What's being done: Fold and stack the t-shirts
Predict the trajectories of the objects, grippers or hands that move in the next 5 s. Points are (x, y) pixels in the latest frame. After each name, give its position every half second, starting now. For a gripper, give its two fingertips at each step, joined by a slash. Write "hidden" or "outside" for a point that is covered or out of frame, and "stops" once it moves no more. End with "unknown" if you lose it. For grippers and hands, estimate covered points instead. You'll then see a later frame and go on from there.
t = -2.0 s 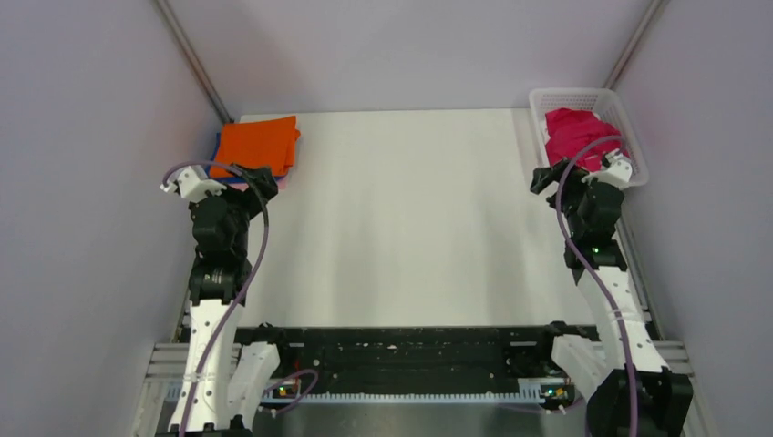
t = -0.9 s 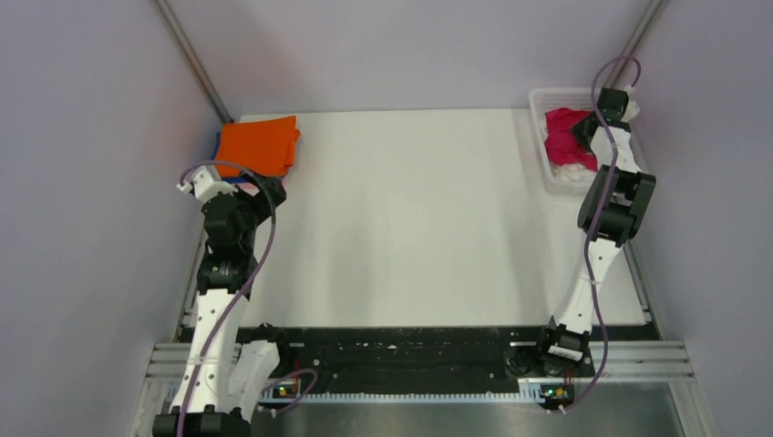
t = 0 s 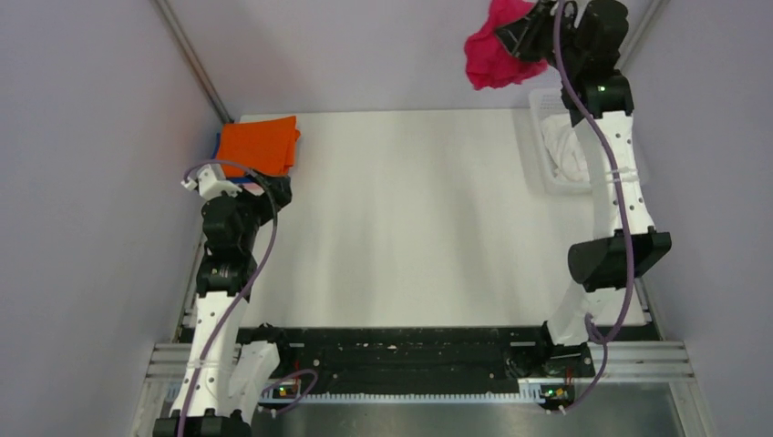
crimson t-shirt: (507, 45) (407, 205) (401, 220) (401, 220) (398, 217) (396, 211) (400, 214) (378, 176) (388, 220) (397, 214) (396, 208)
robot's left gripper: (261, 196)/(286, 176) (269, 205)/(293, 185) (324, 233)/(346, 217) (371, 270)/(385, 265) (387, 262)/(387, 262) (369, 241)/(369, 241) (327, 167)/(327, 167) (253, 120)/(253, 120) (210, 145)/(210, 145) (263, 147)/(263, 147) (300, 128)/(304, 125)
robot's right gripper: (498, 30)/(503, 30) (433, 174)/(458, 170) (461, 205)/(493, 207) (421, 256)/(447, 252) (422, 247)/(437, 246) (438, 226)/(438, 226) (465, 162)/(465, 162) (500, 106)/(500, 106) (577, 149)/(577, 149) (518, 175)/(518, 175) (498, 166)/(499, 166)

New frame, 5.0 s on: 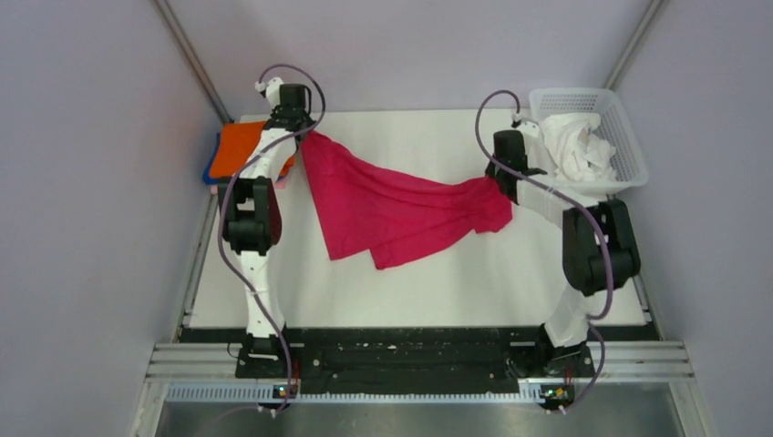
crimson t-shirt: (396, 208) (399, 209) (399, 209) (399, 209) (399, 209) (400, 208) (400, 202) (418, 183) (433, 214) (421, 235) (413, 244)
robot's left gripper: (300, 128)/(305, 125) (295, 163)/(321, 146) (316, 250)/(343, 234) (327, 259)/(340, 251) (335, 246)/(335, 246) (334, 242)/(334, 242) (317, 203)/(317, 203) (258, 134)/(258, 134) (190, 135)/(190, 135) (250, 121)/(250, 121) (301, 160)/(301, 160)
robot's right gripper: (497, 165)/(498, 166) (487, 165)/(518, 175) (501, 195)/(530, 212) (504, 202)/(530, 218) (505, 211)/(525, 223) (501, 213)/(507, 216) (505, 196)/(505, 196) (571, 124)/(571, 124) (679, 124)/(679, 124) (575, 122)/(575, 122) (497, 158)/(497, 158)

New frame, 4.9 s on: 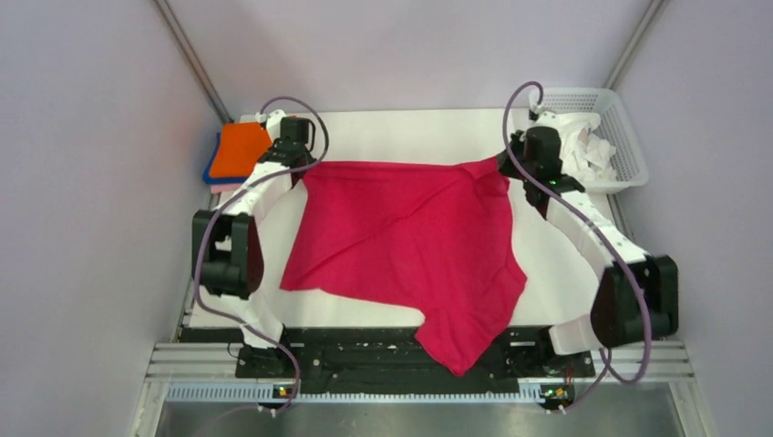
crimson t-shirt: (413, 246) (412, 231) (412, 223) stops
robot's left gripper: (299, 162)/(299, 162) (310, 128)/(321, 121) (312, 130)/(338, 116) (322, 164)/(347, 149) (319, 172)/(346, 158) (325, 206)/(351, 192) (322, 215)/(348, 200) (323, 240)/(350, 223) (330, 183)/(356, 168) (324, 186)/(348, 171) (323, 182)/(348, 166)
robot's right gripper: (501, 156)/(501, 156) (474, 126)/(483, 129) (461, 142)/(488, 151) (456, 145)/(482, 154) (466, 139)/(494, 147) (454, 199)/(485, 206) (473, 196)/(502, 207) (474, 186)/(503, 195) (484, 180)/(513, 190) (490, 182)/(519, 192) (493, 185)/(522, 195)

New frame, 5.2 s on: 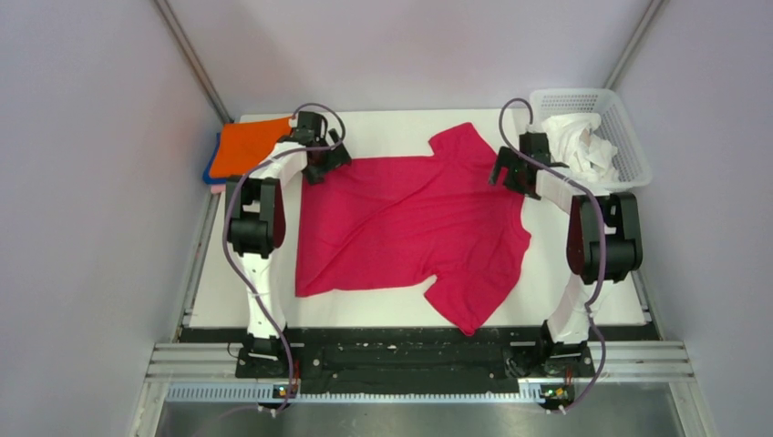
robot's left gripper: (325, 180)/(349, 165) (323, 173)/(350, 160) (331, 160)/(355, 147) (333, 142)/(354, 126) (334, 138)/(357, 122) (324, 184)/(352, 171) (328, 175)/(352, 159) (326, 163)/(348, 146) (328, 161)/(350, 143) (323, 199)/(350, 184) (324, 217)/(350, 201)
robot's right gripper: (492, 182)/(522, 192) (474, 173)/(504, 179) (470, 169)/(499, 174) (474, 153)/(502, 158) (481, 156)/(512, 160) (483, 206)/(514, 215) (447, 241)/(479, 242) (450, 261)/(482, 264) (453, 261)/(486, 263) (426, 251)/(457, 247) (396, 264)/(424, 255)

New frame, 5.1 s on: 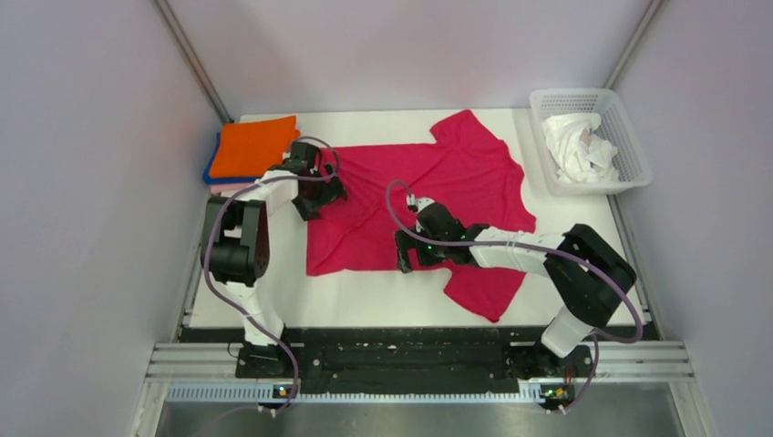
robot's left gripper: (320, 216)/(345, 200) (314, 211)/(339, 195) (295, 259)/(320, 239) (307, 278)/(318, 267) (310, 268)/(310, 268) (309, 270)/(309, 270) (304, 275)/(304, 275) (312, 259)/(312, 259) (315, 225)/(315, 225) (311, 217)/(311, 217) (313, 213)/(313, 213)
robot's right gripper: (399, 266)/(427, 256) (400, 268)/(428, 259) (426, 248)/(458, 245) (462, 283)/(495, 285) (466, 299)/(494, 299) (482, 312)/(484, 312) (488, 331)/(488, 331) (476, 287)/(476, 287) (485, 235)/(485, 235) (492, 210)/(492, 210) (486, 202)/(486, 202)

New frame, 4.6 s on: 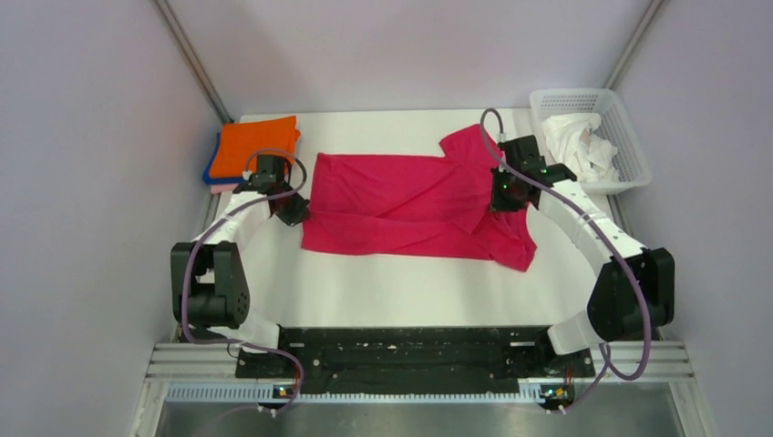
crimson t-shirt: (422, 200) (422, 199) (422, 198) (422, 198) (422, 198) (421, 198) (420, 198) (419, 198) (418, 198) (419, 209) (421, 223)
robot's left gripper: (310, 216)/(310, 216) (311, 213)/(311, 213) (299, 221)/(313, 206) (311, 211)/(332, 189) (325, 225)/(346, 204) (323, 222)/(344, 202) (321, 223)/(343, 203) (320, 223)/(343, 204) (319, 224)/(341, 206) (321, 223)/(345, 205) (322, 244)/(344, 225)
robot's right gripper: (492, 209)/(492, 209) (485, 198)/(485, 198) (474, 184)/(484, 179) (456, 197)/(485, 196) (442, 213)/(468, 218) (429, 176)/(455, 182) (442, 204)/(470, 207) (454, 188)/(484, 192) (469, 172)/(500, 173) (452, 226)/(483, 226) (460, 242)/(492, 243)

